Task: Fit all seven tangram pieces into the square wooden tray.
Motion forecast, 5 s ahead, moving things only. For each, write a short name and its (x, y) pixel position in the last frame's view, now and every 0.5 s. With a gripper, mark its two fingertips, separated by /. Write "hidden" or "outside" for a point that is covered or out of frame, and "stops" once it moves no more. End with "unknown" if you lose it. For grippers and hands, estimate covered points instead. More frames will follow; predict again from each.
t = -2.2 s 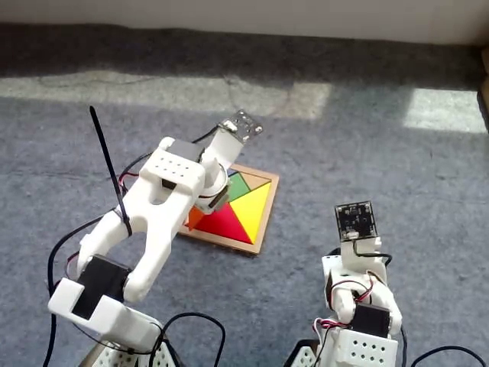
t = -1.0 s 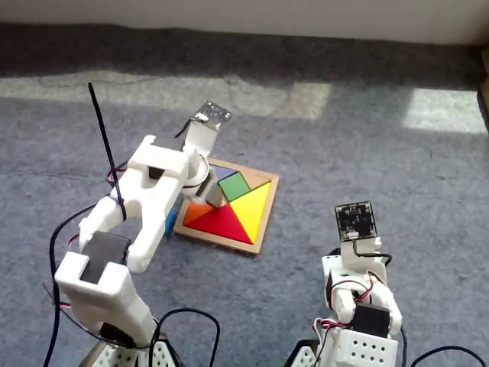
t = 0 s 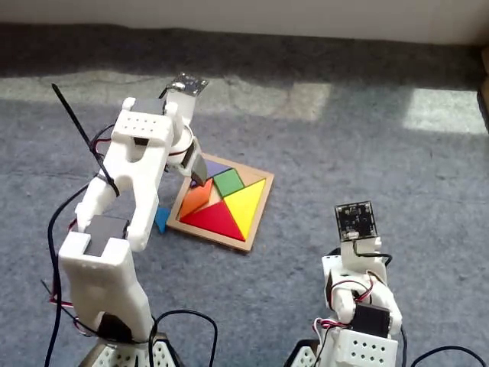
orange parallelogram piece: (196, 199) (195, 199) (194, 200) (149, 177) (93, 148) (36, 118) (25, 112) stops
left gripper: (173, 176)/(203, 186) (182, 192)/(212, 206) (187, 194)/(210, 206) (168, 181)/(188, 190) (142, 165)/(161, 171) (117, 148)/(135, 152) (81, 140)/(99, 140) (42, 133)/(60, 129) (12, 129)/(30, 122) (21, 138)/(37, 132) (25, 141)/(39, 136)

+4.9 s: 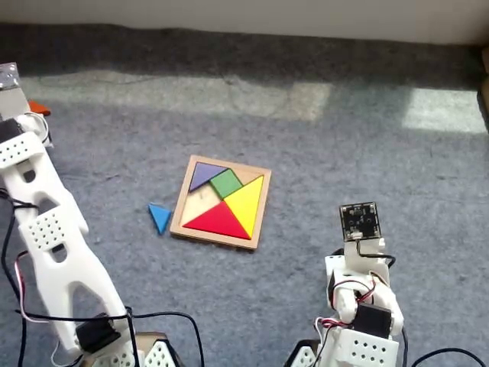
orange parallelogram piece: (27, 110) (27, 112) (27, 112) (26, 115) (24, 116) (29, 123) (46, 149) (56, 166) stops
left gripper: (28, 145)/(42, 141) (19, 126)/(32, 122) (29, 120)/(40, 116) (31, 132)/(44, 128) (28, 126)/(42, 122) (20, 137)/(33, 132) (33, 148)/(46, 147) (66, 154)/(78, 156) (82, 151)/(95, 153) (104, 168)/(121, 173) (130, 205)/(155, 213)

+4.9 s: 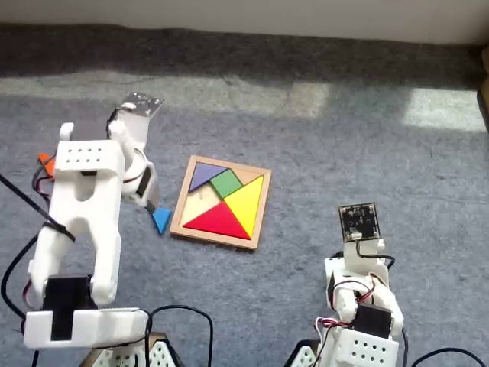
small blue triangle piece: (160, 216) (160, 216) (158, 217) (153, 219) (150, 220) (157, 222) (153, 219) stops
left gripper: (128, 205)/(152, 213) (136, 208)/(168, 215) (138, 211)/(175, 217) (134, 214)/(168, 220) (133, 216)/(164, 222) (144, 216)/(167, 222) (154, 201)/(186, 207) (136, 213)/(172, 219) (135, 218)/(173, 219) (138, 219)/(175, 221) (140, 221)/(177, 224)

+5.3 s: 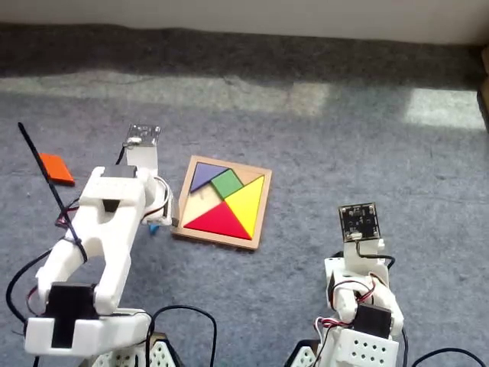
small blue triangle piece: (153, 219) (152, 219) (152, 219) (152, 219) (152, 219) (150, 217) (164, 208) hidden (208, 196) (206, 201) (209, 201)
left gripper: (141, 222)/(178, 225) (141, 219)/(167, 219) (138, 206)/(158, 207) (139, 211)/(169, 212) (140, 217)/(170, 218) (141, 215)/(161, 216) (155, 205)/(174, 208) (185, 197)/(203, 202) (199, 193)/(217, 199) (194, 194)/(221, 201) (193, 194)/(216, 201)

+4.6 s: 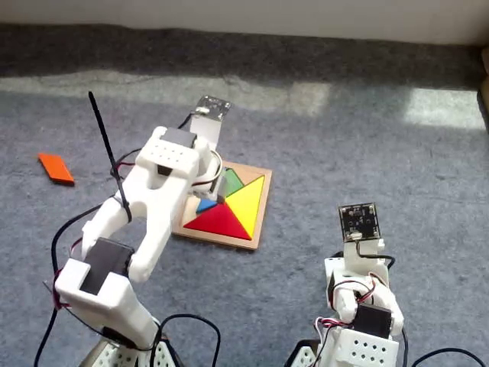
orange parallelogram piece: (56, 168) (56, 168) (56, 168) (56, 168) (56, 168) (55, 168) (61, 171) (81, 174) (143, 171) (188, 183) (198, 198)
left gripper: (193, 194)/(222, 202) (193, 195)/(215, 200) (193, 195)/(208, 199) (125, 166)/(143, 168) (58, 172)/(95, 170) (43, 174)/(80, 169) (49, 173)/(79, 169) (71, 172)/(94, 170) (135, 168)/(157, 173) (180, 179)/(203, 189) (191, 196)/(214, 208)

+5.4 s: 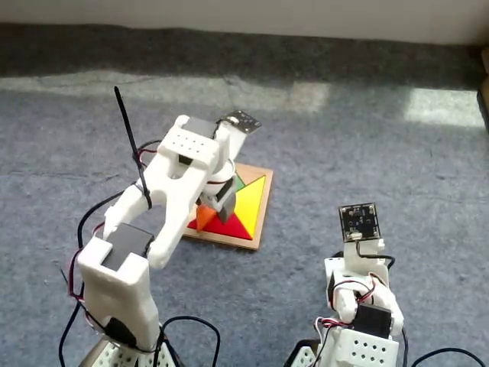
orange parallelogram piece: (206, 210) (194, 206) (192, 205) (193, 204) (194, 203) stops
left gripper: (199, 209)/(224, 223) (189, 206)/(218, 225) (185, 195)/(212, 207) (174, 186)/(200, 197) (164, 185)/(190, 196) (168, 192)/(190, 202) (165, 191)/(186, 196) (154, 217)/(168, 220) (148, 236)/(161, 239) (144, 251)/(157, 254) (145, 263)/(159, 266)
right gripper: (345, 259)/(358, 258) (345, 259)/(358, 258) (345, 259)/(358, 258) (345, 259)/(358, 258) (345, 259)/(358, 258) (345, 259)/(358, 258) (345, 259)/(358, 258) (345, 259)/(358, 258) (336, 261)/(349, 259) (325, 262)/(338, 261) (324, 263)/(337, 261)

